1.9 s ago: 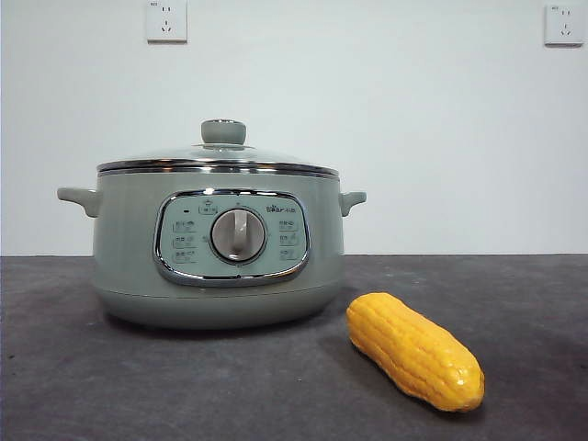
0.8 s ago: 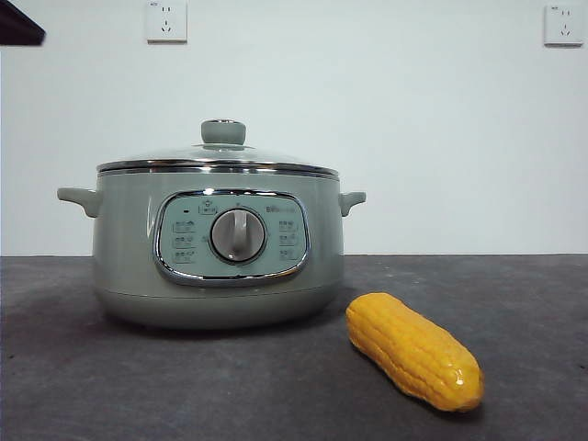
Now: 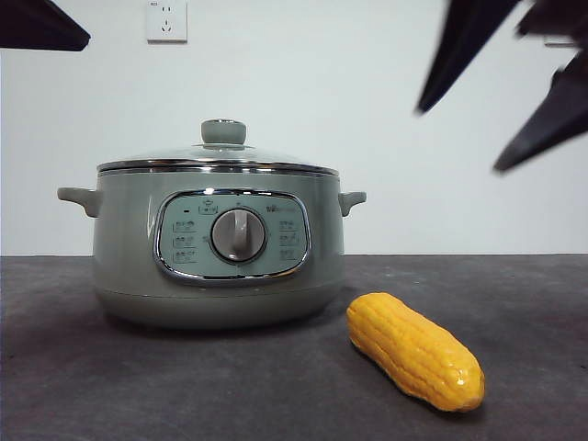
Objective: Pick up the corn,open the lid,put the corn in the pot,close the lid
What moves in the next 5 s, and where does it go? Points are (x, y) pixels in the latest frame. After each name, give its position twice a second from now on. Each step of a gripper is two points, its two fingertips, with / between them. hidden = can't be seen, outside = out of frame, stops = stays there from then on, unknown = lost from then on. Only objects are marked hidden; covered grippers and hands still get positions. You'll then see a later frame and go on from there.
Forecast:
yellow corn cob: (414, 352) (414, 352) (427, 324) (490, 185) (540, 25) (543, 17) (543, 17) (539, 16) (530, 14) (526, 15) (450, 39)
glass pot lid with knob: (219, 155) (219, 155) (219, 155) (219, 155) (219, 155) (219, 155) (219, 155) (219, 155) (219, 155) (219, 155) (175, 95)
left gripper: (87, 43)/(85, 34) (96, 25)/(95, 16) (102, 12)/(103, 6) (118, 47)/(116, 35) (164, 81)/(209, 50) (196, 93)/(257, 70) (199, 129)/(261, 111) (198, 146)/(261, 137) (205, 143)/(252, 143) (209, 140)/(247, 142) (162, 72)/(203, 75)
right gripper: (419, 112)/(496, 171) (347, 295)/(468, 307) (382, 333)/(460, 316) (441, 205)/(506, 179) (526, 26)/(570, 14) (531, 17)/(573, 6) (531, 17)/(573, 6) (524, 17)/(567, 6) (508, 17)/(553, 6) (499, 20)/(546, 8) (415, 46)/(475, 31)

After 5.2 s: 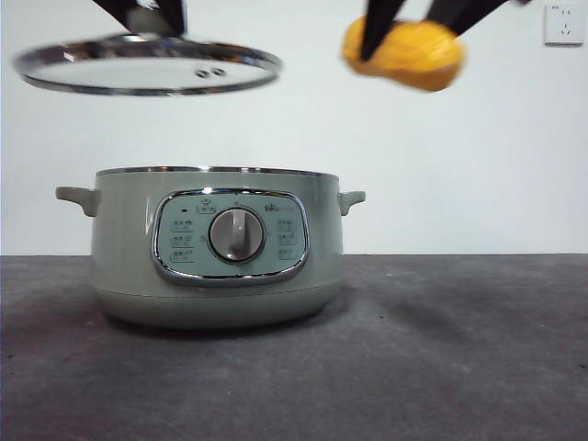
yellow corn cob: (403, 53) (261, 128) hidden hidden hidden hidden hidden hidden hidden hidden hidden
glass pot lid with knob: (148, 59) (68, 12) (48, 1) (48, 1) (53, 11) (100, 59) (176, 116) (213, 148) (219, 152) stops
left gripper: (134, 31)/(176, 35) outside outside outside outside outside (163, 90)/(208, 93) (202, 133)/(245, 136) (209, 139)/(249, 140) (205, 126)/(249, 123) (191, 74)/(252, 53)
right gripper: (365, 60)/(432, 44) (237, 133)/(283, 130) (198, 214)/(241, 217) (184, 226)/(250, 238) (178, 167)/(257, 178) (248, 0)/(315, 36) outside outside outside outside outside

